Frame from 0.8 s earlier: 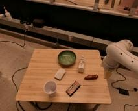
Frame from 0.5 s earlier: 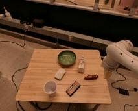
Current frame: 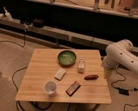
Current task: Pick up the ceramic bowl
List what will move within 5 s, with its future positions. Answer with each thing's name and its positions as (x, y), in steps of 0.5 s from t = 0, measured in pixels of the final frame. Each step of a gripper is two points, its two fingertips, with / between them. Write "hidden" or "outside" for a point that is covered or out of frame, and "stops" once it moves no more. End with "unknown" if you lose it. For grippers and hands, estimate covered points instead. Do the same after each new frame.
robot's right gripper: (105, 79)/(102, 66) (105, 79)/(102, 66) (105, 79)/(102, 66) (105, 79)/(102, 66) (94, 71)/(88, 60) (82, 69)/(73, 61) (79, 68)/(69, 61) (82, 63)/(73, 55) (85, 58)/(78, 49) (85, 59)/(78, 51) (84, 57)/(76, 51)

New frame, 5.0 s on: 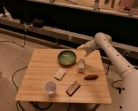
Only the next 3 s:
green ceramic bowl: (67, 58) (67, 58) (67, 58) (67, 58) (67, 58) (67, 58) (63, 57)
robot's right gripper: (84, 57)/(76, 51) (81, 58)/(73, 52) (80, 58)/(72, 54) (80, 58)/(72, 54) (78, 60)/(70, 57) (75, 60)/(70, 58) (72, 59)/(71, 59)

